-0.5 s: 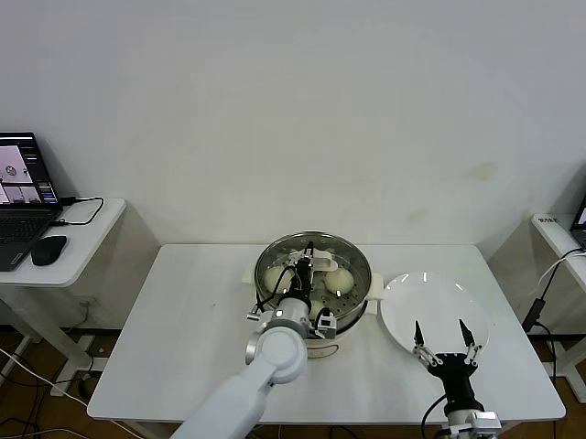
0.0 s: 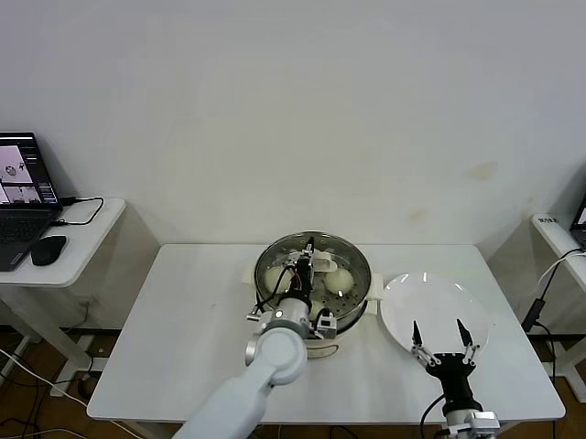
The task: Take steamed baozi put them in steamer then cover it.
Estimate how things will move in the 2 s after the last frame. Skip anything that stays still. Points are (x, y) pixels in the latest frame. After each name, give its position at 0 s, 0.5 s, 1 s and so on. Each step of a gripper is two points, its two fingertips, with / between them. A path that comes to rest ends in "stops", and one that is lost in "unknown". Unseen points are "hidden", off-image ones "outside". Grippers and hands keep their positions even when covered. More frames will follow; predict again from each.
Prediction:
left gripper: (312, 237)/(309, 265) (295, 241)/(303, 270) (263, 251)/(289, 276) (201, 291)/(242, 301) (154, 342)/(199, 340)
right gripper: (415, 320)/(458, 318) (416, 320)/(459, 318) (416, 318)/(459, 317) (418, 327)/(461, 324) (414, 341)/(456, 336)

